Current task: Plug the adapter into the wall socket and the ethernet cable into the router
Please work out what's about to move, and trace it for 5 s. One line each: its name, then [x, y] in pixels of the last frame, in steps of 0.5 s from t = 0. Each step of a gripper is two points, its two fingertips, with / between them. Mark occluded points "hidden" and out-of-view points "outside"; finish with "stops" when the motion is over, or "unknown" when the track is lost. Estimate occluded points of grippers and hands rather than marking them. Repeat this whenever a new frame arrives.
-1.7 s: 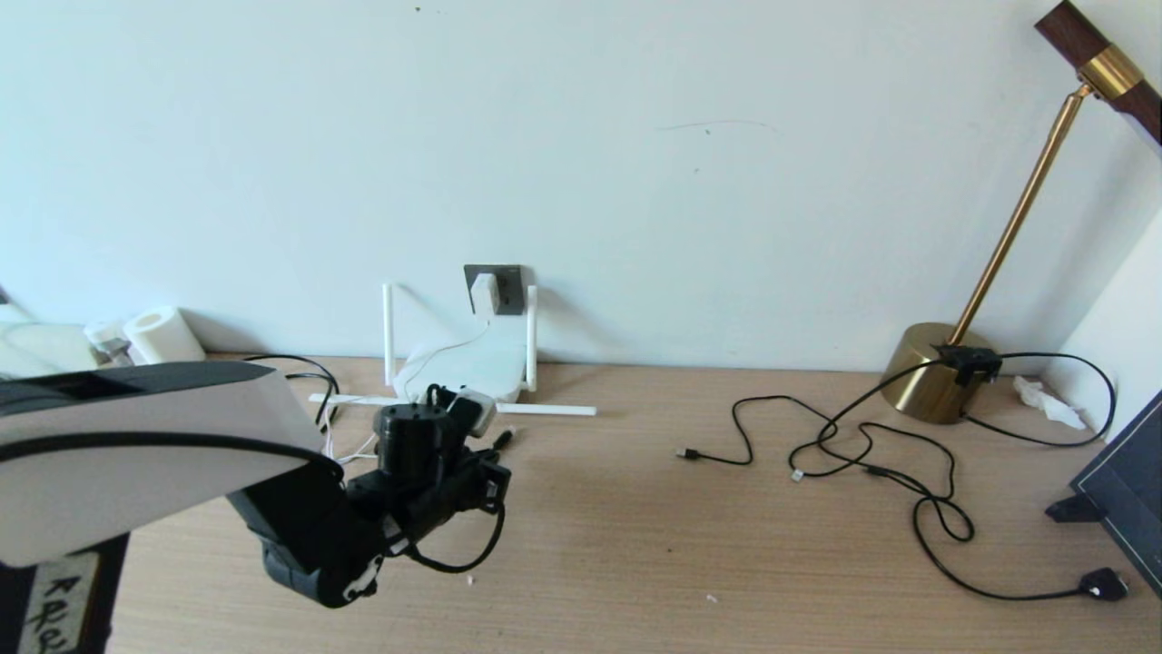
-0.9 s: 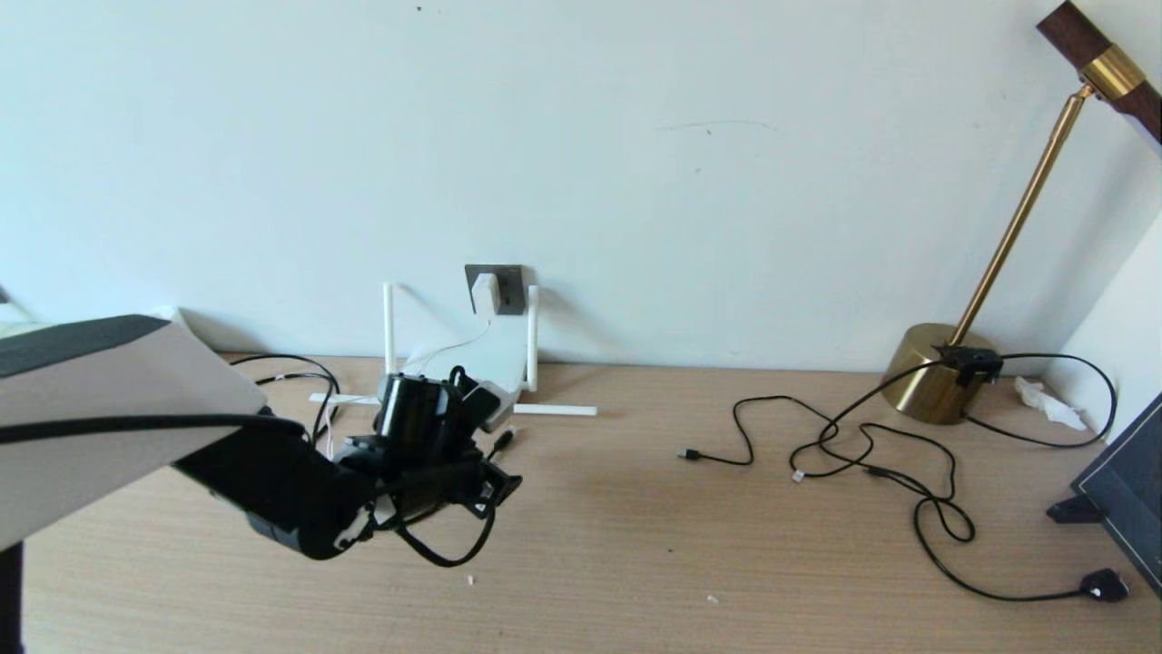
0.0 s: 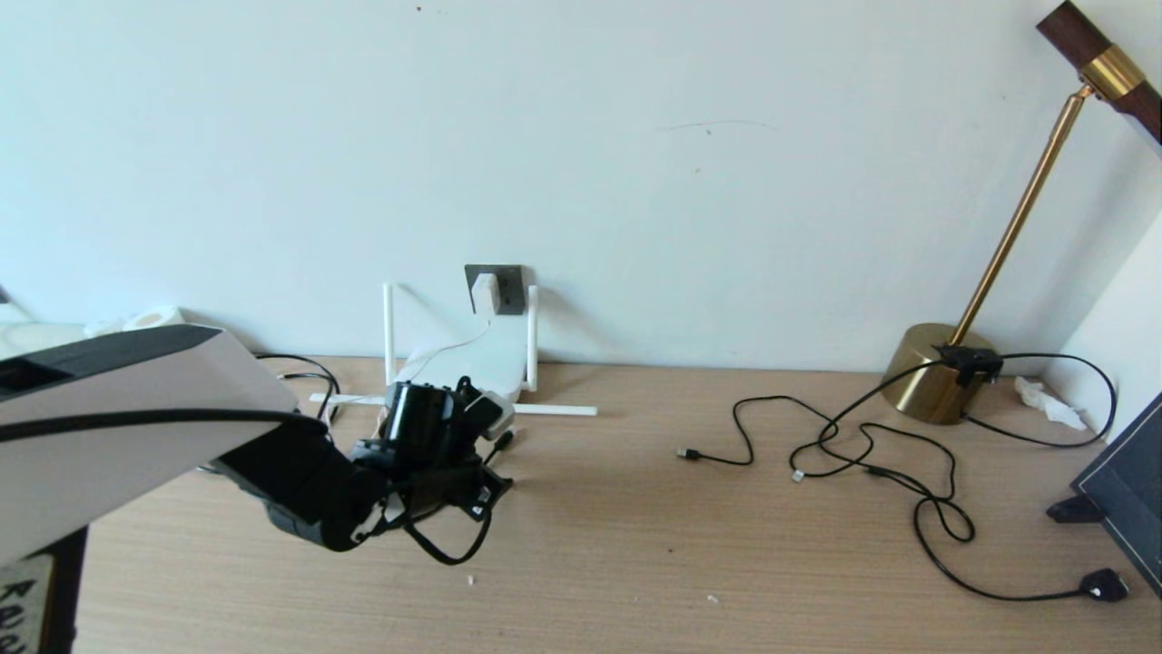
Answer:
black ethernet cable: [330, 445] [330, 433] [327, 440] [304, 467] [278, 496] [275, 502] [277, 505] stops
black robot gripper: [488, 469]/[474, 456] [487, 450]/[477, 441] [485, 461]/[476, 452] [444, 503]/[437, 494] [397, 548]/[393, 541] [396, 554]/[393, 547] [406, 552]/[401, 545] [419, 549]/[411, 541] [430, 527]/[422, 520] [442, 535]/[413, 513] [444, 565]/[396, 531]

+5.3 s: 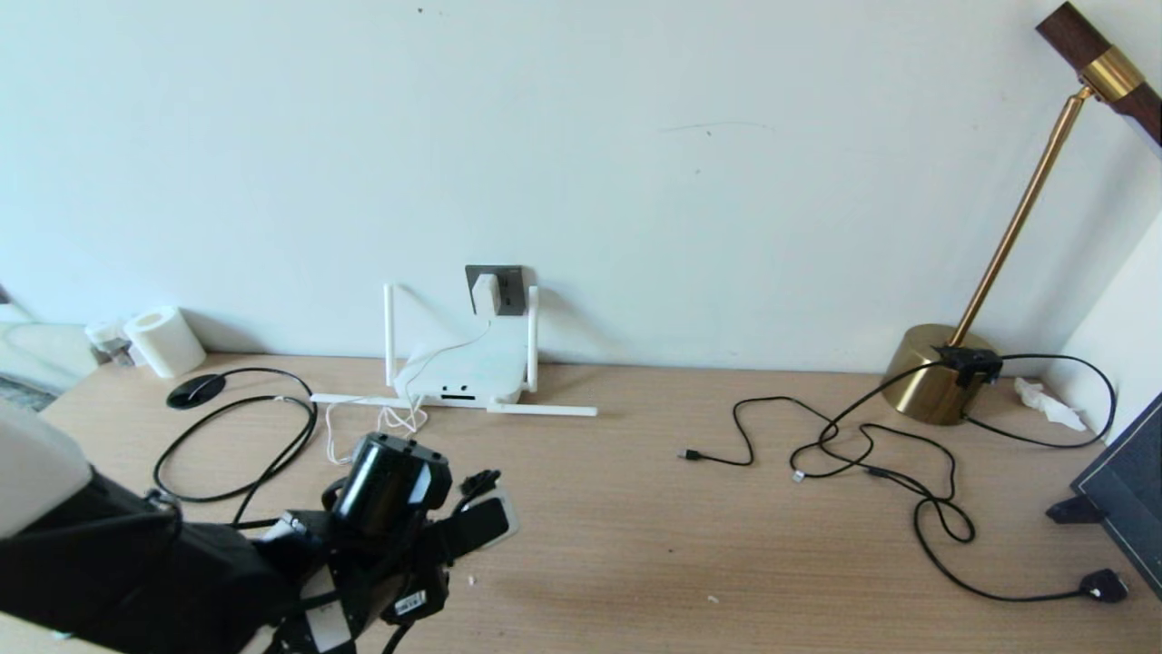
black robot gripper: [439, 574]/[392, 540] [443, 579]/[397, 543] [444, 577]/[401, 542] [445, 574]/[404, 541] [447, 570]/[407, 540] [440, 565]/[417, 546] [435, 561]/[426, 551] [435, 561]/[428, 552] [436, 558]/[429, 550] [436, 548]/[429, 540] [436, 549]/[429, 542]

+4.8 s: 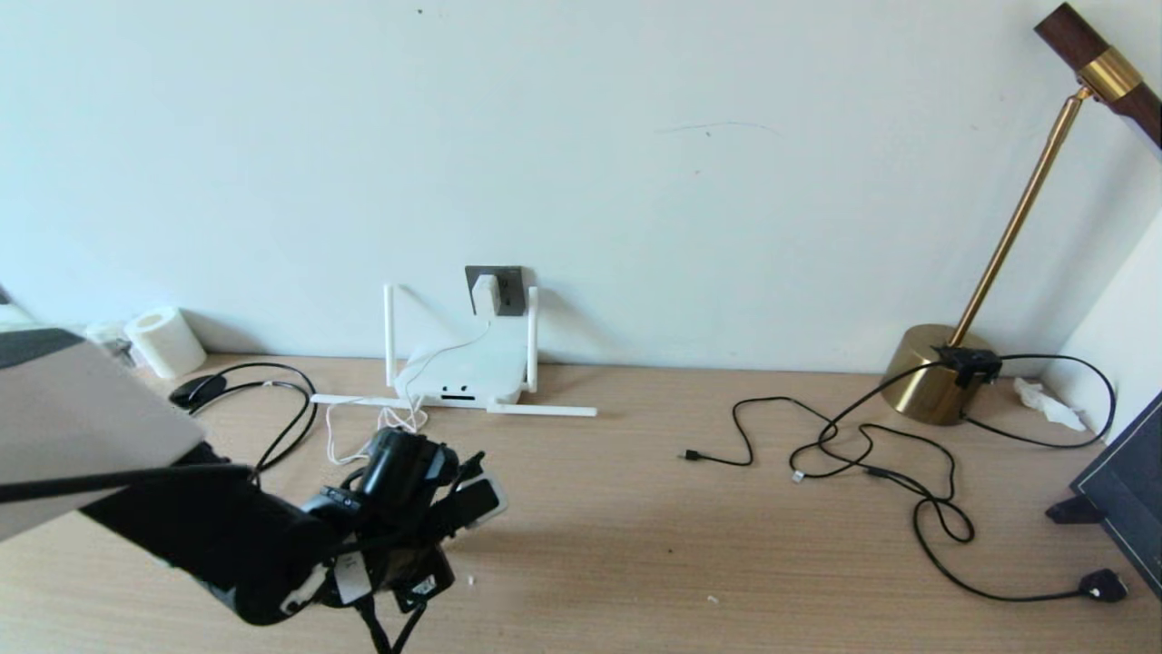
black ethernet cable: [280, 494] [283, 511] [298, 530] [274, 536] [264, 536] [256, 533] [250, 530] [245, 529] [240, 529] [242, 519] [256, 481]
black robot gripper: [436, 541]/[429, 534] [437, 560]/[430, 553] [492, 589]/[488, 578] [412, 599]/[409, 586] [380, 598]/[374, 584] [361, 580]/[357, 564] [346, 559]/[341, 545] [331, 552]/[324, 542] [316, 544]/[307, 538] [335, 524]/[326, 518] [384, 433]/[374, 429]

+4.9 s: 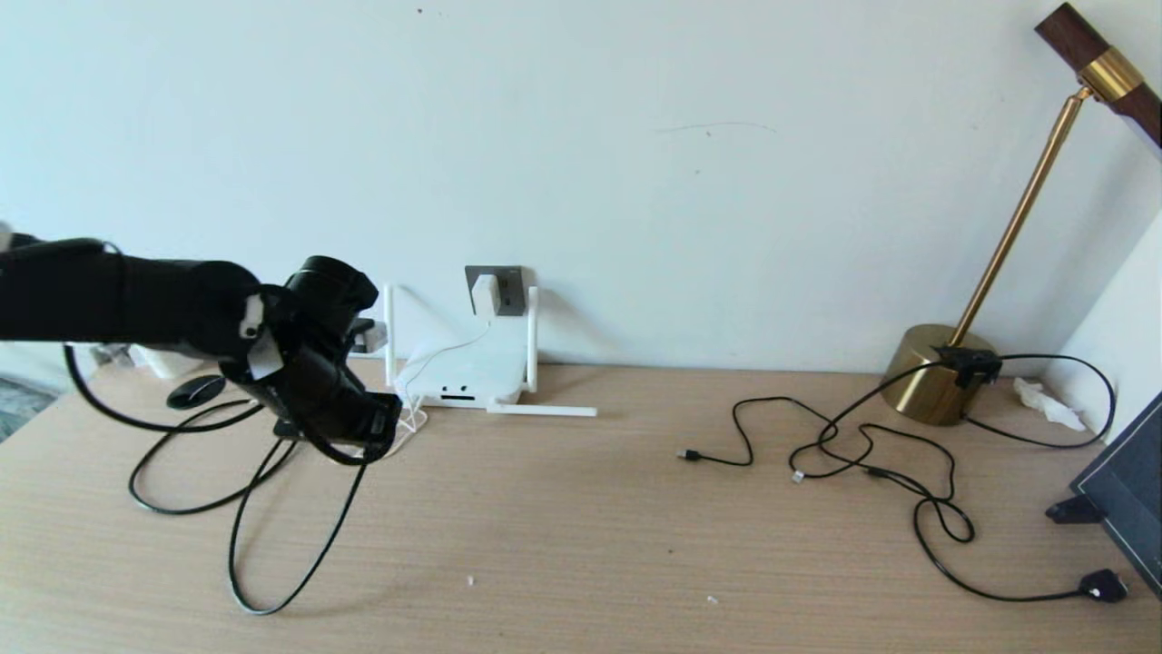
black ethernet cable: [254, 481] [270, 478] [276, 476] [281, 474] [279, 476] [275, 479] [264, 494] [246, 521] [214, 554] [222, 553] [229, 540]
black robot gripper: [378, 432]/[369, 429] [424, 436]/[413, 432] [438, 434]/[427, 431] [448, 433]/[437, 430] [445, 440]/[434, 436] [437, 444]/[427, 440] [413, 475]/[402, 471] [381, 531]/[370, 526] [390, 552]/[380, 547] [399, 551]/[388, 546] [412, 509]/[401, 505]

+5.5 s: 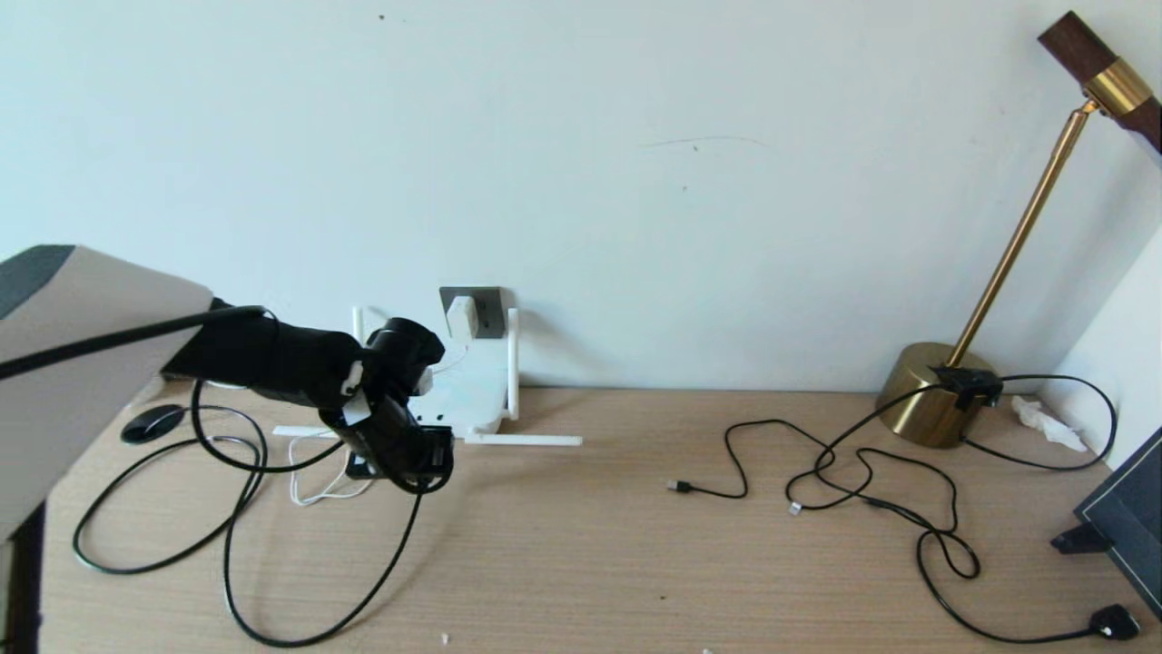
black ethernet cable: [236, 518] [246, 504] [251, 498] stops
black robot gripper: [430, 463]/[419, 460] [439, 446]/[428, 443] [441, 436]/[430, 432] stops

